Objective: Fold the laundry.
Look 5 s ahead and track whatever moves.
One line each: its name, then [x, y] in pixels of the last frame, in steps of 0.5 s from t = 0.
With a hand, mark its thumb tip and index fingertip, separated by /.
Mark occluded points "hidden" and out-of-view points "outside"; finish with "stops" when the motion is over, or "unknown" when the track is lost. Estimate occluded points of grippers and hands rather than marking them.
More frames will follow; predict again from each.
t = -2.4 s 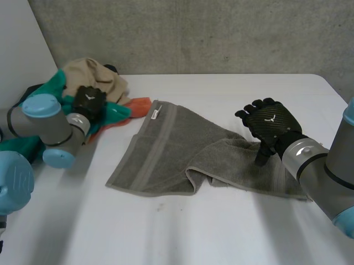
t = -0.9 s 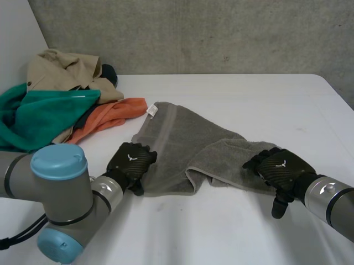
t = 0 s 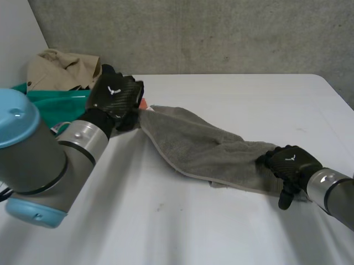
gray towel: [206, 149] [195, 137] [196, 139] [194, 135] [196, 138] [216, 153] [218, 148] [220, 142] [228, 164] [235, 162] [235, 162]
left robot hand: [132, 123]/[139, 105] [124, 99]/[127, 86] [125, 99]/[128, 85] [128, 88]/[131, 74] [125, 98]/[129, 84] [118, 143]/[125, 128] [120, 155]/[129, 138] [122, 168]/[134, 147] [117, 193]/[135, 169] [149, 132]/[158, 117] [146, 131]/[155, 113]
right robot hand: [283, 206]/[258, 161] [282, 166]/[269, 150] [285, 195]/[268, 158] [283, 183]/[271, 151] [304, 152]/[294, 140] [344, 138]/[333, 129] [332, 152]/[321, 140] [321, 165]/[310, 152] [345, 183]/[332, 167] [322, 152]/[308, 112] [315, 210]/[296, 193]

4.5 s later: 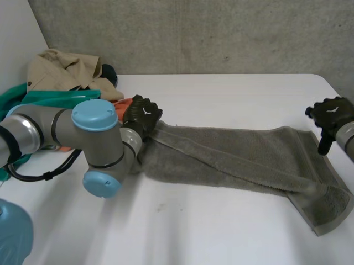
gray towel: [235, 162] [235, 162] [227, 158] [227, 158] [226, 133] [218, 43] [219, 145] [226, 160] [222, 151] [222, 151] [267, 156]
left robot hand: [149, 132]/[158, 117] [146, 131]/[155, 113] [142, 135]/[151, 117] [133, 141]/[142, 123] [124, 126]/[133, 109] [114, 57]/[121, 40] [123, 164]/[136, 144] [131, 141]/[143, 121] [144, 109]/[156, 79] [126, 132]/[141, 83] [121, 136]/[136, 84]
right robot hand: [322, 152]/[308, 112] [315, 210]/[296, 193] [315, 208]/[295, 172] [337, 166]/[323, 145] [351, 116]/[342, 105] [343, 49]/[337, 33] [332, 153]/[320, 142] [330, 148]/[318, 132] [315, 118]/[308, 92] [324, 178]/[304, 141] outside

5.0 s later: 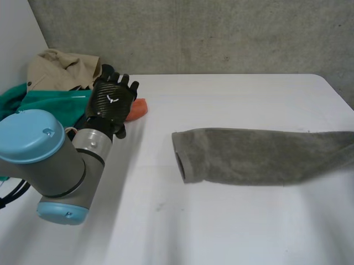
gray towel: [267, 156] [252, 157] [238, 158] [223, 159] [220, 160] [217, 162] [216, 162] [216, 162] [268, 121] [315, 109] [326, 111]
left robot hand: [121, 136]/[136, 84] [136, 136]/[153, 84] [151, 137]/[169, 83] [160, 131]/[178, 75] [196, 138]/[213, 87] [191, 181]/[202, 134] [203, 162]/[229, 108] [215, 152]/[252, 96] [212, 146]/[249, 90] [212, 145]/[249, 87] [216, 136]/[255, 71]
right robot hand: outside outside outside [226, 155]/[213, 137] [242, 150]/[230, 109] [248, 172]/[229, 131] [252, 184]/[236, 140] [240, 191]/[225, 147] [281, 131]/[282, 101] [326, 119]/[337, 100] outside

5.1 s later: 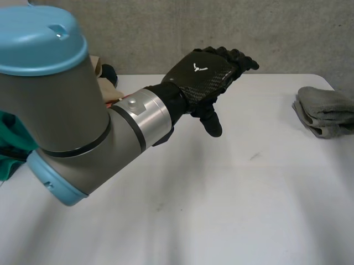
khaki shorts: [71, 82] [71, 82] [71, 82] [71, 82] [73, 82] [150, 60] [216, 147] stops
green towel: [39, 121] [39, 121] [39, 121] [39, 122] [39, 123] [80, 138] [83, 150] [83, 148] [74, 139] [63, 130] [60, 130]
orange cloth: [106, 119] [106, 119] [106, 119] [106, 119] [106, 119] [109, 116] [112, 114] stops
left robot hand: [217, 134]/[257, 67] [95, 108]/[110, 59] [48, 87]/[50, 43] [57, 77]/[56, 35] [60, 85]/[55, 62] [138, 1]/[152, 0] [206, 123]/[221, 63] [132, 176]/[149, 132] [89, 145]/[95, 119] [46, 109]/[47, 77] [64, 115]/[67, 75]
right robot hand: outside [285, 172]/[253, 125] [285, 180]/[254, 134] [283, 189]/[253, 143] [283, 188]/[252, 142] [298, 140]/[280, 86] [294, 148]/[276, 97] [267, 181]/[235, 136] [269, 184]/[238, 139] [269, 182]/[239, 137] [273, 181]/[242, 135]

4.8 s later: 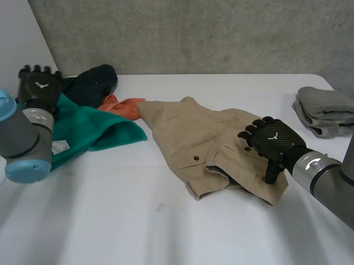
khaki shorts: [213, 146] [213, 146] [213, 146] [215, 144] [217, 141] [246, 150] [236, 162] [233, 167] [239, 158] [226, 146] [196, 136]
green towel: [62, 130] [57, 131] [52, 132] stops
left robot hand: [56, 115]/[59, 74] [75, 116]/[81, 78] [94, 117]/[103, 81] [126, 125]/[136, 96] [166, 137]/[178, 119] [224, 179]/[241, 153] [157, 198]/[174, 161] [142, 202]/[154, 172] [144, 161]/[152, 141] [137, 115]/[143, 96] [132, 80]/[137, 62]
right robot hand: [269, 181]/[240, 135] [277, 182]/[246, 134] [285, 183]/[253, 133] [290, 175]/[264, 136] [293, 162]/[279, 140] [299, 99]/[290, 82] [305, 179]/[278, 140] [301, 221]/[273, 181] [309, 195]/[285, 162] [298, 163]/[278, 135] [266, 145]/[251, 123]

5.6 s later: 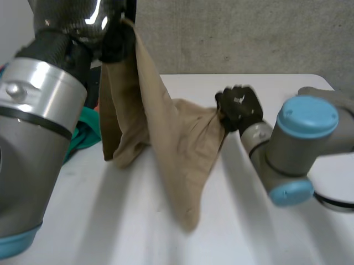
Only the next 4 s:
khaki shorts: [160, 124] [192, 135] [204, 138] [192, 106] [191, 97] [195, 156] [191, 170] stops
left robot hand: [125, 39]/[129, 20] [133, 111]/[138, 94] [136, 129]/[141, 113] [82, 79]/[87, 62] outside [128, 76]/[130, 62] [117, 70]/[117, 17] [135, 154]/[139, 112] [152, 238]/[160, 208]
right robot hand: [227, 125]/[219, 109] [251, 122]/[240, 84] [245, 154]/[235, 123] [229, 186]/[221, 172] outside [258, 91]/[255, 75] [270, 78]/[261, 27] [276, 126]/[265, 93] [281, 173]/[269, 160]

